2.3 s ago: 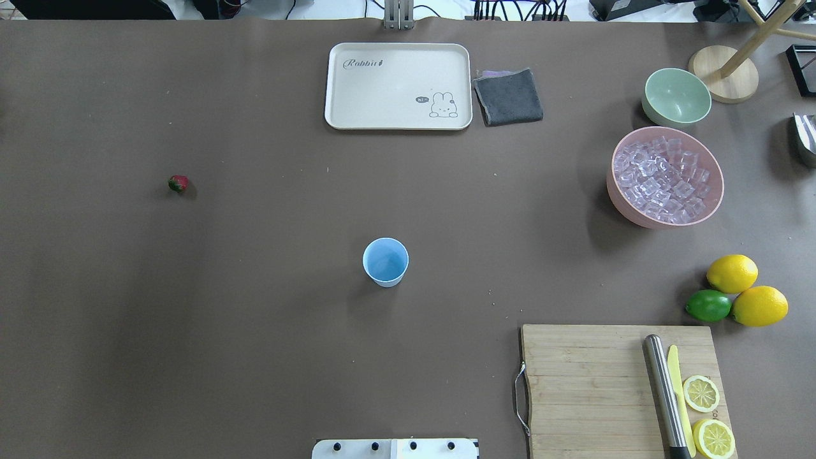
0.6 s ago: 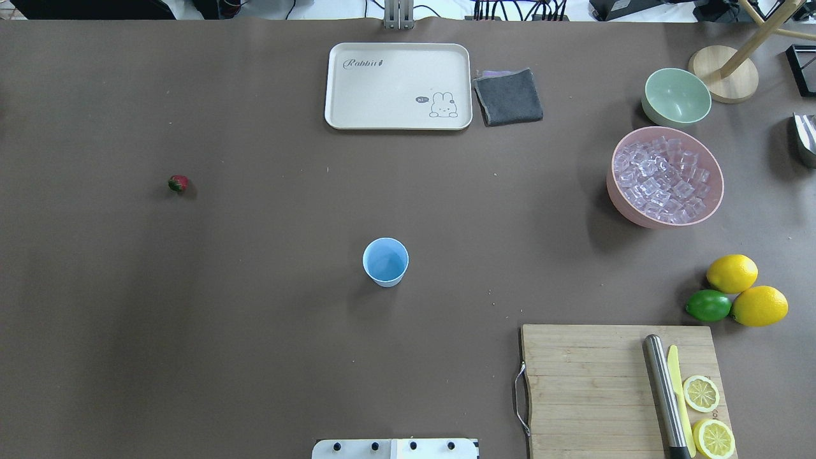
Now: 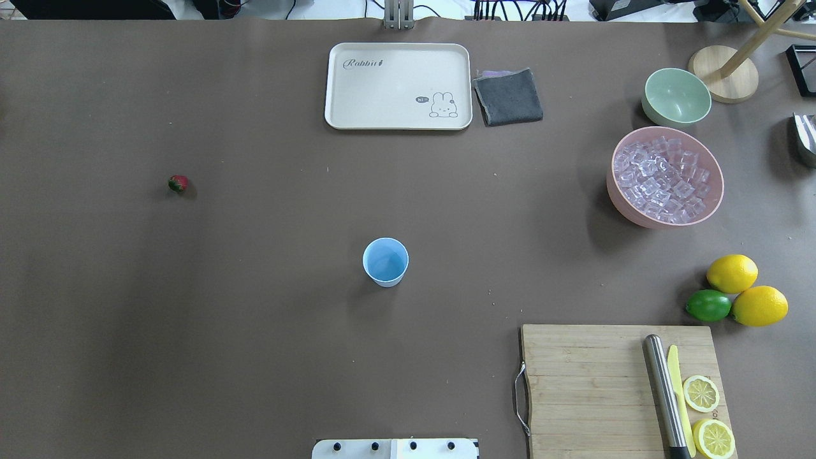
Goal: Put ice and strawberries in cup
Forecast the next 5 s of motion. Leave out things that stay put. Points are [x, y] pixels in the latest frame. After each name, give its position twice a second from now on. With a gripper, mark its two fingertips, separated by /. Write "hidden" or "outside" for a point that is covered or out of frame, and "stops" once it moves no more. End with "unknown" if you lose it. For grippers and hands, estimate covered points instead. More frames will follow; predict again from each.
robot's right gripper: outside outside outside outside [710, 157]/[763, 157] [650, 171]/[699, 167] [642, 168]/[684, 163] [642, 173]/[683, 167] [635, 189]/[676, 184] [639, 199]/[674, 194] [651, 189]/[667, 188]

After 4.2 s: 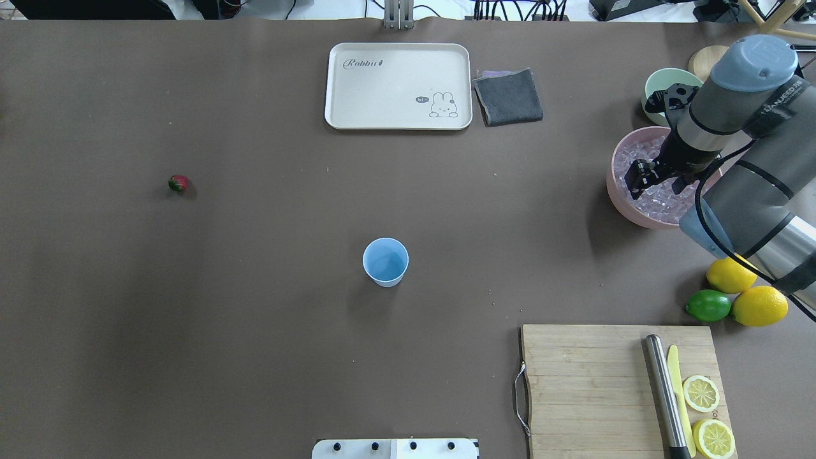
clear ice cube: [654, 189] [655, 180] [656, 171] [611, 181] [512, 213] [414, 246] [380, 250] [381, 249] [386, 265] stops
robot's right gripper: [636, 196]/[674, 191] [650, 195]/[667, 193] [651, 183]/[667, 181] [631, 155]/[647, 155] [483, 187]/[500, 191] [373, 248]/[391, 252] [372, 239]/[389, 243] [373, 239]/[390, 243] [359, 230]/[402, 240] [471, 186]/[523, 191] [641, 146]/[693, 131]

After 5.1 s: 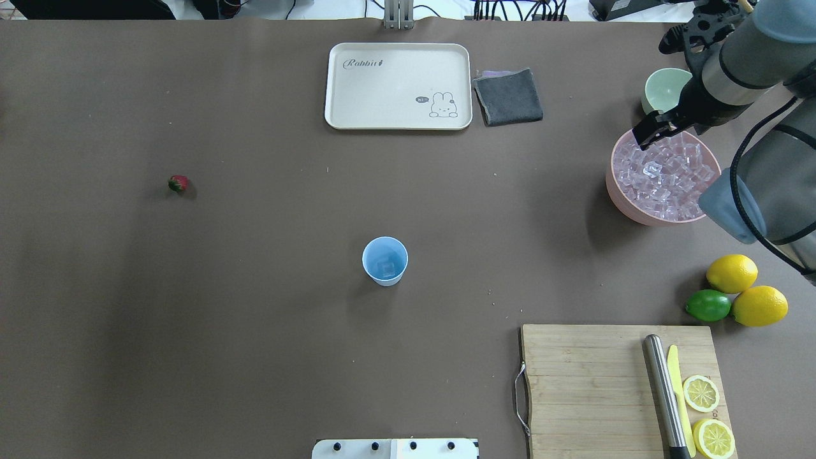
clear ice cube: [653, 198] [653, 198] [653, 198] [653, 198] [653, 198] [655, 197] [657, 196] [661, 192] [644, 180] [588, 166] [475, 204]
robot's right gripper: [648, 146]/[700, 131] [653, 164]/[700, 150] [637, 186]/[681, 173] [637, 191]/[679, 179] [639, 193]/[680, 180] [642, 193]/[677, 182] [648, 195]/[675, 187] [652, 195]/[671, 189] [671, 171]/[691, 165] [613, 144]/[634, 143] [411, 212]/[432, 217]

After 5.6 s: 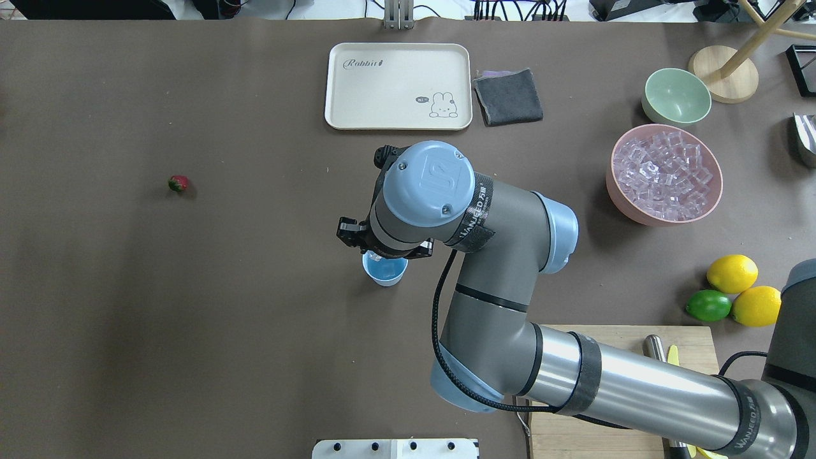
robot's right gripper: [364, 247]/[384, 251] [378, 247]/[399, 252] [363, 239]/[412, 251] [485, 140]/[541, 149] [653, 126]/[708, 109] [658, 152]/[705, 133] [652, 168]/[691, 147] [644, 152]/[680, 132] [650, 157]/[685, 138] [635, 161]/[668, 143] [625, 159]/[657, 143]

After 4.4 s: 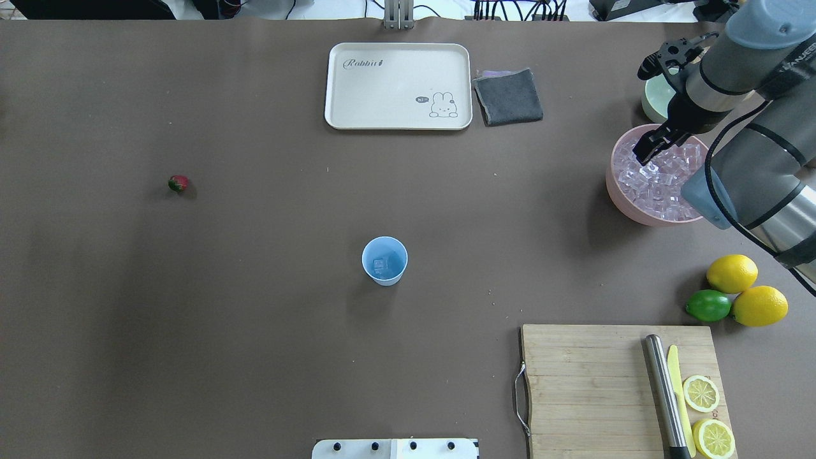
robot's right gripper: [642, 161]/[675, 143] [625, 159]/[657, 142] [626, 161]/[659, 144] [622, 162]/[649, 149] [621, 163]/[643, 153] [619, 164]/[642, 154] [622, 165]/[641, 156] [633, 160]/[633, 160] [630, 157]/[639, 153] [625, 165]/[662, 149] [631, 170]/[672, 155]

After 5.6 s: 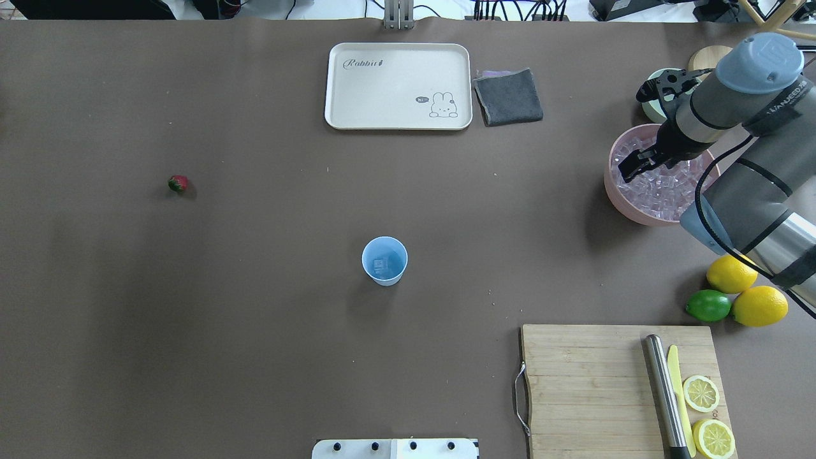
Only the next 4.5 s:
clear ice cube: [645, 172] [642, 173] [641, 173] [644, 165] [597, 169] [439, 230] [376, 253] [375, 252] [379, 258] [384, 263]
robot's right gripper: [627, 178]/[666, 165] [628, 178]/[655, 169] [630, 176]/[645, 171] [638, 167]/[654, 163] [601, 160]/[619, 158] [411, 228]/[430, 231] [353, 249]/[372, 252] [373, 238]/[392, 241] [376, 249]/[394, 252] [369, 240]/[413, 248]

